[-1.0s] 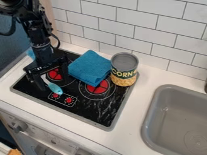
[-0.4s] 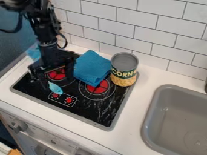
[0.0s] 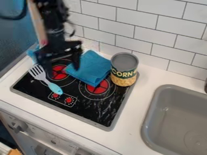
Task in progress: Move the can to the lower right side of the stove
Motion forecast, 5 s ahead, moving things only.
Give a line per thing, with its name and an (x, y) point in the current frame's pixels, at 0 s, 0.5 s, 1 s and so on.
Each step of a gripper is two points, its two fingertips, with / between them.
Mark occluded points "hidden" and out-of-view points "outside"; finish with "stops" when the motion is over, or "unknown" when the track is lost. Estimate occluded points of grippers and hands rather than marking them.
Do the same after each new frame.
corn can: (124, 69) (124, 69) (124, 69) (124, 69) (125, 69) (125, 70) (124, 76) (121, 85) (114, 95) (107, 105) (103, 111)
black robot gripper: (51, 77)/(77, 70) (69, 56)/(93, 52) (87, 50)/(110, 46) (102, 53)/(125, 51) (109, 53)/(132, 52) (115, 60)/(137, 60) (117, 66)/(139, 70) (115, 75)/(137, 83) (109, 86)/(131, 94) (102, 95)/(125, 105) (99, 101)/(121, 112)

